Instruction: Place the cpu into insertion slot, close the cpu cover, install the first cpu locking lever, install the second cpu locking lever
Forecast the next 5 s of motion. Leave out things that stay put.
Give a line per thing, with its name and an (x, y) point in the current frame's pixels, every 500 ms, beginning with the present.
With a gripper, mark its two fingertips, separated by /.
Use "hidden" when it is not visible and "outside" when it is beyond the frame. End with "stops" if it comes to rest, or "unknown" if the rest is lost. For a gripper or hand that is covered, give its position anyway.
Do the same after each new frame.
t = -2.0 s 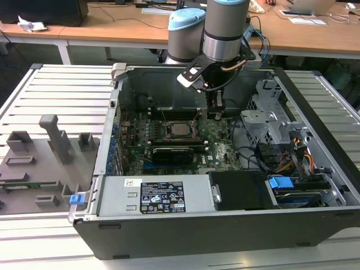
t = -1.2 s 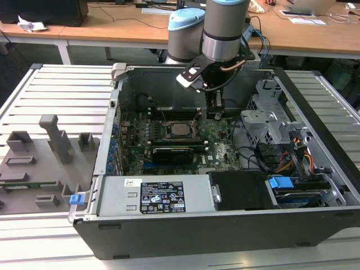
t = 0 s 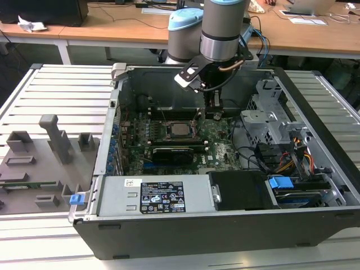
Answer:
metal cpu cover: (198, 121) (198, 121) (197, 121) (197, 121) (197, 121) (196, 121) (193, 121) (190, 121) (189, 122) (187, 123) (186, 123)
gripper: (209, 119)/(209, 118) (208, 119)/(208, 118) (208, 119)/(208, 118) (207, 118)/(207, 118) (207, 118)/(207, 118) (206, 118)/(206, 118) (204, 118)/(204, 118) (197, 119)/(197, 119) (193, 122)/(192, 121) (190, 122)/(190, 122) (188, 122)/(188, 122)

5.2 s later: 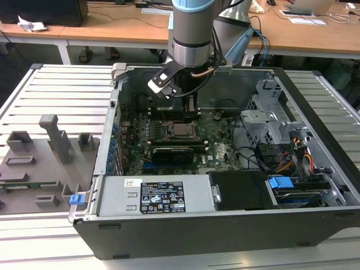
gripper: (188, 123)/(188, 123) (184, 125)/(184, 125) (180, 127)/(180, 127) (177, 128)/(177, 128) (175, 130)/(175, 130) (175, 130)/(175, 130) (175, 129)/(175, 129) (177, 129)/(177, 129) (180, 129)/(180, 129) stops

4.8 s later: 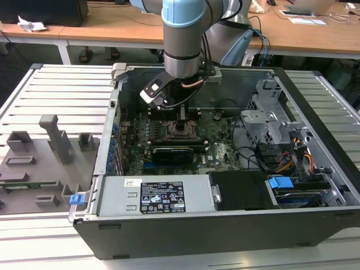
gripper: (181, 129)/(181, 129) (181, 129)/(181, 129) (182, 129)/(182, 129) (182, 125)/(182, 124) (183, 120)/(183, 120) (183, 115)/(183, 115) (183, 112)/(183, 112) stops

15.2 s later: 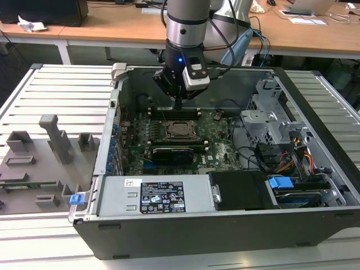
gripper: (178, 110)/(178, 110) (178, 110)/(178, 110) (178, 110)/(178, 110) (178, 110)/(178, 110) (178, 110)/(178, 110) (178, 110)/(177, 110) (178, 110)/(177, 110) (178, 110)/(177, 110) (176, 111)/(176, 111) (170, 112)/(170, 112) (167, 113)/(167, 113)

